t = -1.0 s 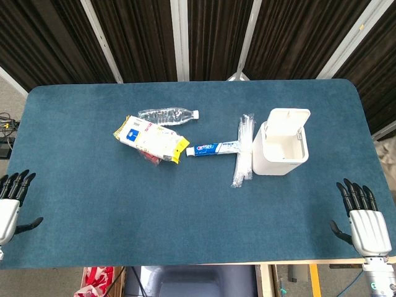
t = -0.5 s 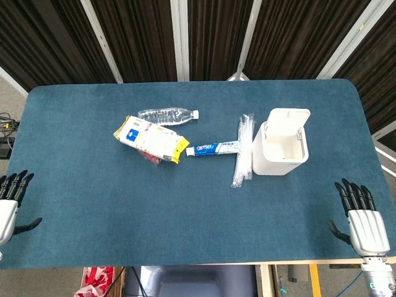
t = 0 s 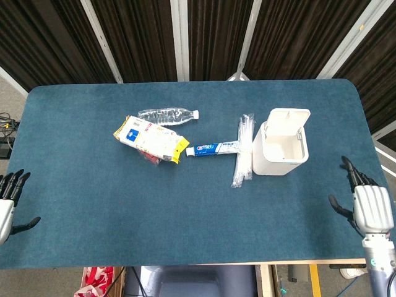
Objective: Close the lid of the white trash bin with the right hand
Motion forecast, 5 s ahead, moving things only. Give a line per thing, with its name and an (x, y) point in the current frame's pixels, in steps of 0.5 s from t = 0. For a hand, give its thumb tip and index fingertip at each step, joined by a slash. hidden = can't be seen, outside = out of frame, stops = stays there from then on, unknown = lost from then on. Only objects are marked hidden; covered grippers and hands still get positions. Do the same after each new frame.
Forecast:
right robot hand: (330, 196)/(343, 157) (330, 149)/(332, 117) (310, 122)/(308, 97) (297, 121)/(290, 107) (291, 128)/(282, 121) (295, 128)/(285, 123) (297, 130)/(286, 125) (298, 139)/(287, 136) (294, 151)/(284, 147) (292, 157)/(282, 152) (292, 159)/(283, 153)

